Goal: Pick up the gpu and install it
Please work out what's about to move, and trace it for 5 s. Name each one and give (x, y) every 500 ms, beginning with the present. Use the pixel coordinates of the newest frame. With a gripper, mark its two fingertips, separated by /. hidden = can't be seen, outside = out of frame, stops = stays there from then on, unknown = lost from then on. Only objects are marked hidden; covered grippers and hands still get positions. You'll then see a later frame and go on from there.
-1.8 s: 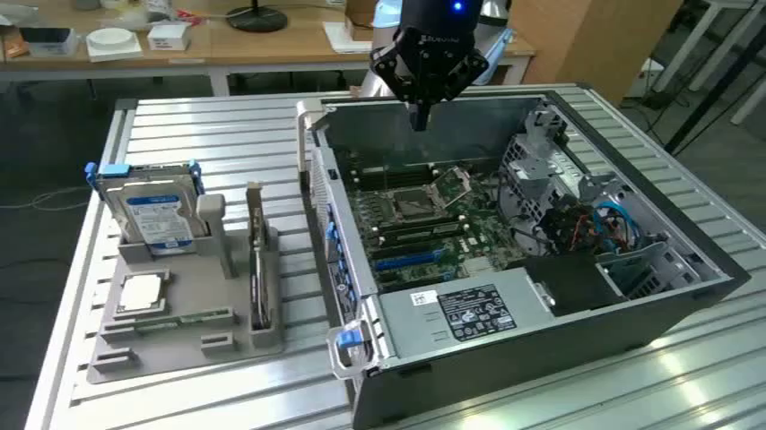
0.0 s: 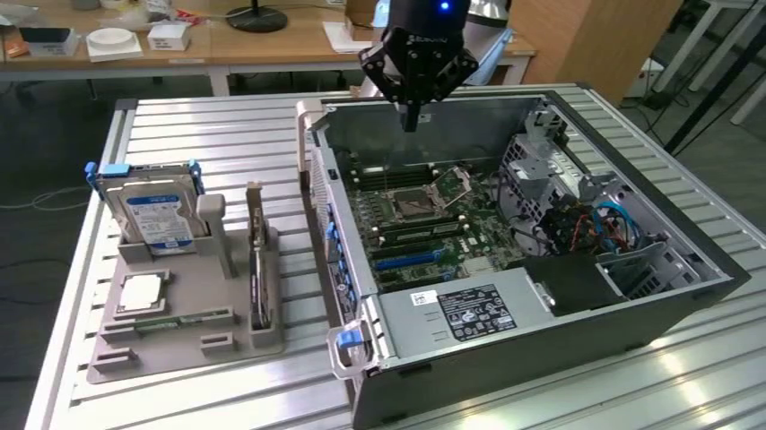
gripper: (409, 127)/(408, 127) (398, 128)/(398, 128) (393, 129)/(393, 129) (388, 130)/(388, 130) (383, 132)/(382, 132) (378, 133)/(377, 133) (371, 134)/(370, 134) (362, 136)/(362, 136) (352, 137)/(352, 137) (346, 138)/(346, 138) (342, 139)/(342, 139)

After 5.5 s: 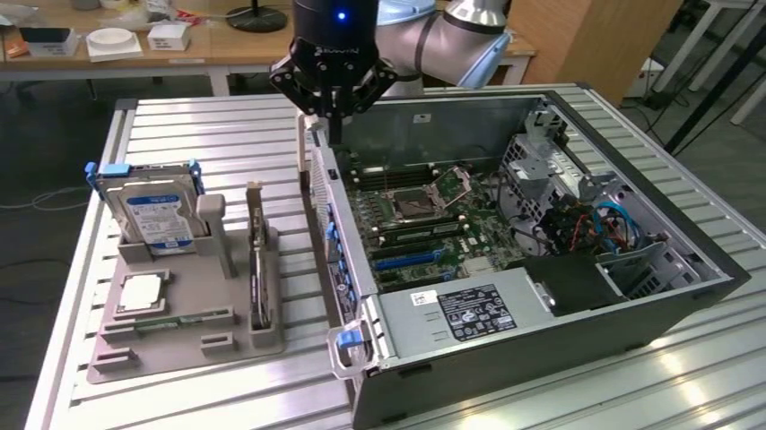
gripper: (335, 140)/(335, 140) (328, 141)/(328, 141) (321, 142)/(320, 142) (314, 144)/(313, 144) (305, 145)/(305, 145) (297, 146)/(297, 147) (289, 148)/(289, 148) (280, 149)/(280, 149) (271, 151)/(271, 151) (263, 152)/(262, 152) (257, 153)/(256, 153)

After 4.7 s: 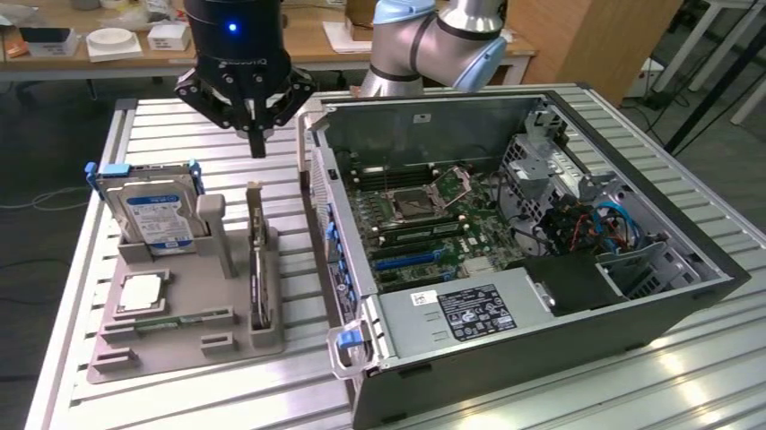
gripper: (261, 153)/(260, 153) (253, 154)/(253, 154) (245, 155)/(245, 155) (245, 155)/(245, 155) (246, 155)/(245, 155) (246, 155)/(245, 155) (249, 155)/(242, 156) (257, 155)/(233, 156) (263, 154)/(227, 155) stops

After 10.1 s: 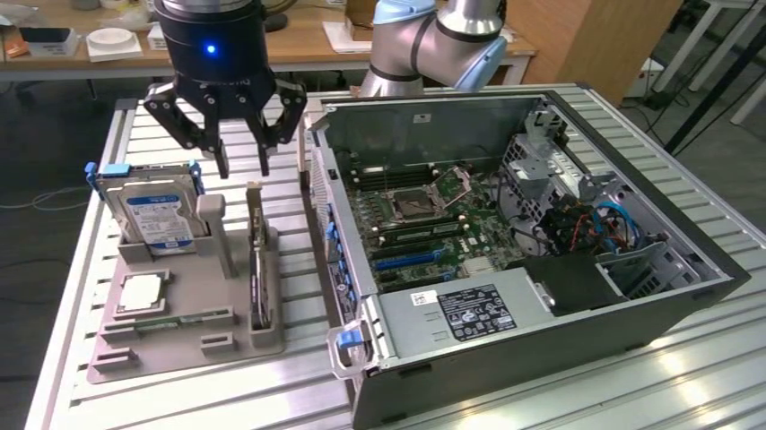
gripper: (265, 170)/(228, 172) (265, 172)/(228, 174) (265, 174)/(228, 176) (266, 176)/(229, 178) (266, 178)/(229, 181) (266, 181)/(229, 183) (266, 183)/(229, 186) (267, 186)/(229, 188) stops

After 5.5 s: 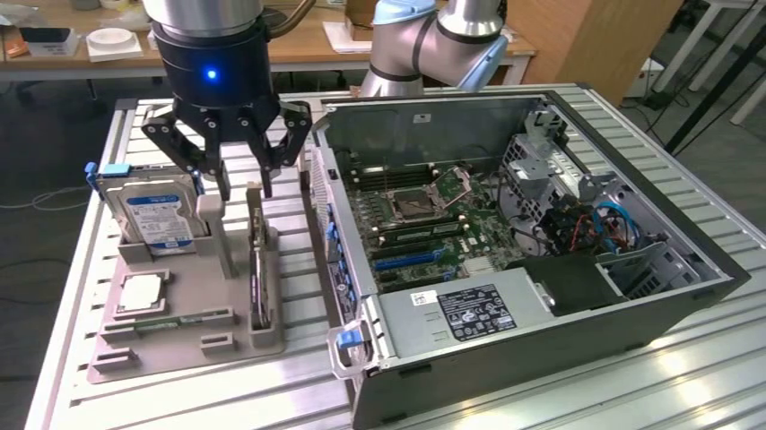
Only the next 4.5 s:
gripper: (268, 192)/(230, 194) (268, 192)/(230, 194) (268, 194)/(230, 196) (268, 196)/(231, 199) (269, 199)/(231, 202) (269, 202)/(232, 205) (269, 205)/(232, 208) (270, 208)/(233, 210) (270, 211)/(233, 214) (270, 214)/(234, 217)

